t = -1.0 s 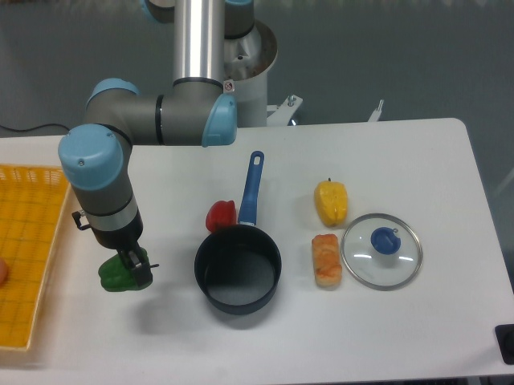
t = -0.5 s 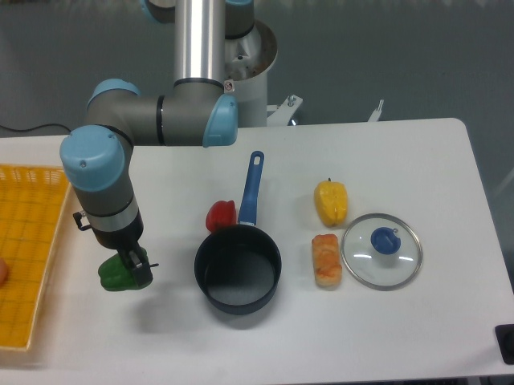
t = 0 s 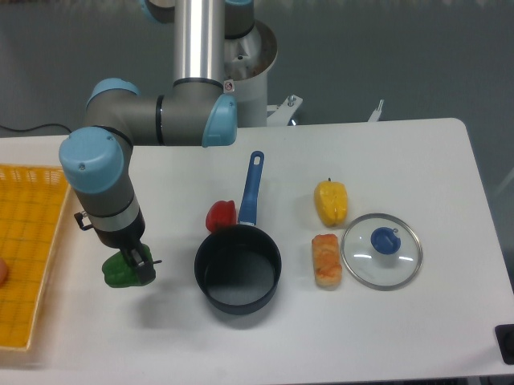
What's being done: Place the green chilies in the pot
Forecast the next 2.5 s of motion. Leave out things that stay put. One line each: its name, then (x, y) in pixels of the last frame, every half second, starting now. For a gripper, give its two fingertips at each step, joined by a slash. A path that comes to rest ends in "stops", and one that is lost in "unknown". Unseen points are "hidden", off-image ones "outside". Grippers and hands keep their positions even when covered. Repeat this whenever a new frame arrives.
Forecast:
green bell pepper: (127, 268) (145, 268) (199, 267) (233, 263) stops
gripper: (144, 277)/(131, 255) (160, 278)/(148, 255) (215, 278)/(204, 255) (254, 272)/(241, 249) (255, 269)/(242, 246) (250, 271)/(236, 247)

